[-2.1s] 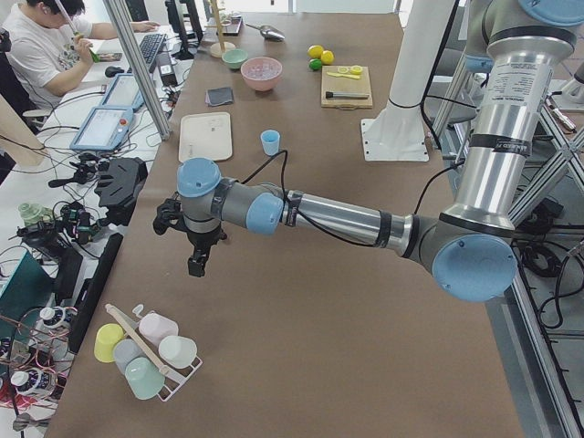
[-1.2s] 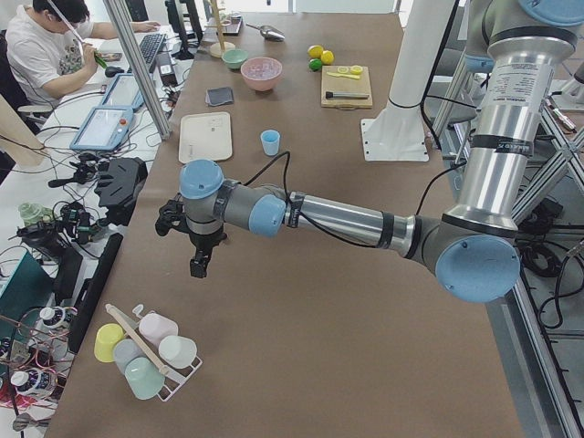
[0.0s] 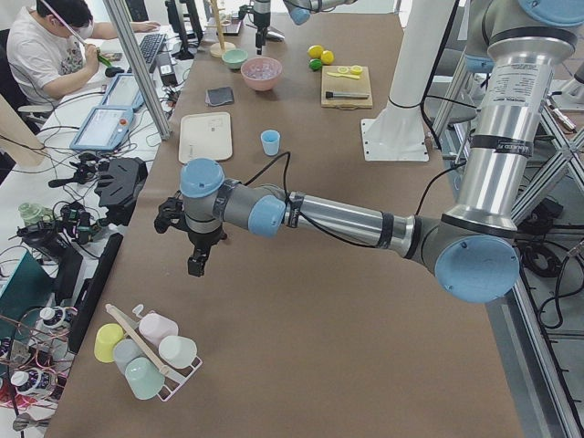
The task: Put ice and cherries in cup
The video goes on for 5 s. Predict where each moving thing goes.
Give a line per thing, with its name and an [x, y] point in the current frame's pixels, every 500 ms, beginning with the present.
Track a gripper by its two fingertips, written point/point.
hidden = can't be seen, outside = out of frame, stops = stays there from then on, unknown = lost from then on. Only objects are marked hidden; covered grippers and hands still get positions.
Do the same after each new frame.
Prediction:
robot's right gripper: [257, 59]/[260, 50] [261, 70]/[266, 59] [261, 72]/[265, 61] [257, 76]/[261, 66] [256, 77]/[261, 67] [257, 78]/[262, 68] [258, 79]/[262, 69] [259, 78]/[261, 72] [258, 75]/[260, 70] [257, 67]/[259, 63] [259, 82]/[261, 76]

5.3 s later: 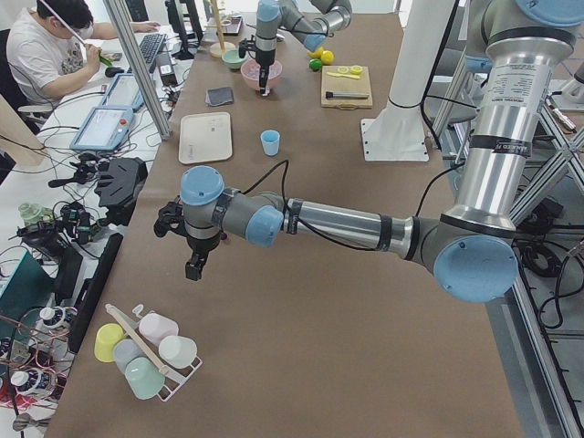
clear ice cube: [264, 93] [265, 107] [267, 122] [268, 131] [269, 134] hidden hidden hidden hidden hidden hidden
robot's right gripper: [259, 93]/[260, 88] [258, 115]/[258, 109] [262, 126]/[262, 120] [265, 133]/[265, 126] [265, 134]/[265, 127] [263, 132]/[263, 119] [250, 96]/[248, 86] [249, 74]/[243, 63] stops

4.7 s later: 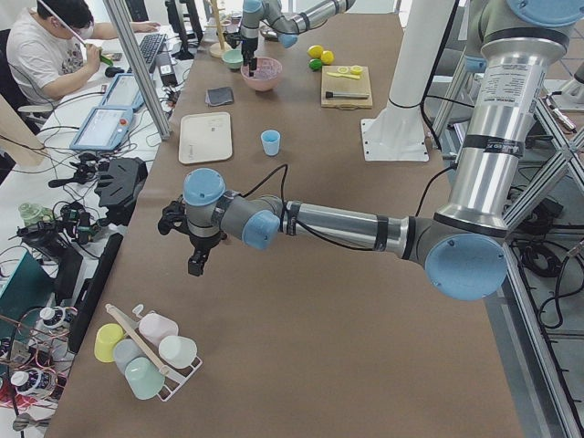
clear ice cube: [251, 74] [251, 74] [251, 74] [250, 73] [249, 74] [254, 91] [259, 104] [263, 113] [267, 122] [270, 131] [270, 137]
robot's right gripper: [247, 75]/[241, 66] [248, 78]/[242, 69] [247, 78]/[243, 71] [244, 74]/[242, 72] [245, 71]/[244, 68] [252, 83]/[251, 80] [259, 112]/[258, 109] [264, 123]/[263, 119] [268, 128]/[267, 124] [269, 130]/[269, 126] [266, 132]/[265, 121]

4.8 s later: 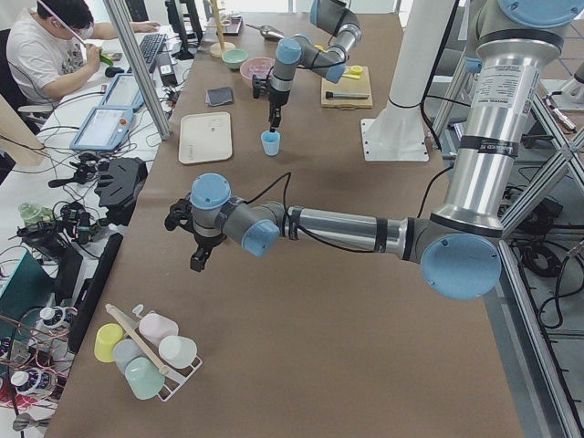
dark red cherries: hidden hidden hidden [222, 234] [222, 234] [222, 234] [221, 232] [220, 230] [218, 227] [224, 211] [242, 177]
robot's left gripper: [200, 267]/[215, 242] [201, 254]/[216, 230] [204, 234]/[217, 214] [206, 234]/[219, 215] [207, 237]/[220, 218] [209, 240]/[222, 222] [214, 245]/[226, 227] [218, 241]/[224, 231] [219, 236]/[222, 231] [218, 206]/[220, 201] [239, 150]/[239, 146]
robot's right gripper: [268, 132]/[267, 122] [260, 120]/[259, 108] [259, 70]/[255, 61] [271, 33]/[264, 26] [285, 11]/[277, 6] [293, 7]/[284, 2] stops

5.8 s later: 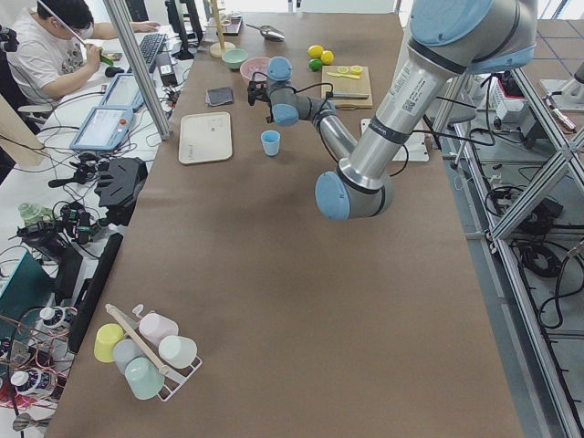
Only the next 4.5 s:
dark red cherries: [270, 121] [271, 130] [271, 138] hidden hidden [271, 141] stops
robot's left gripper: [273, 121]/[273, 117] [274, 128]/[274, 124] [273, 131]/[274, 127] [271, 138]/[272, 120] [244, 170]/[248, 149] [217, 244]/[226, 219] [223, 290]/[232, 259] [219, 294]/[228, 263] [221, 286]/[230, 255] [224, 291]/[234, 259]

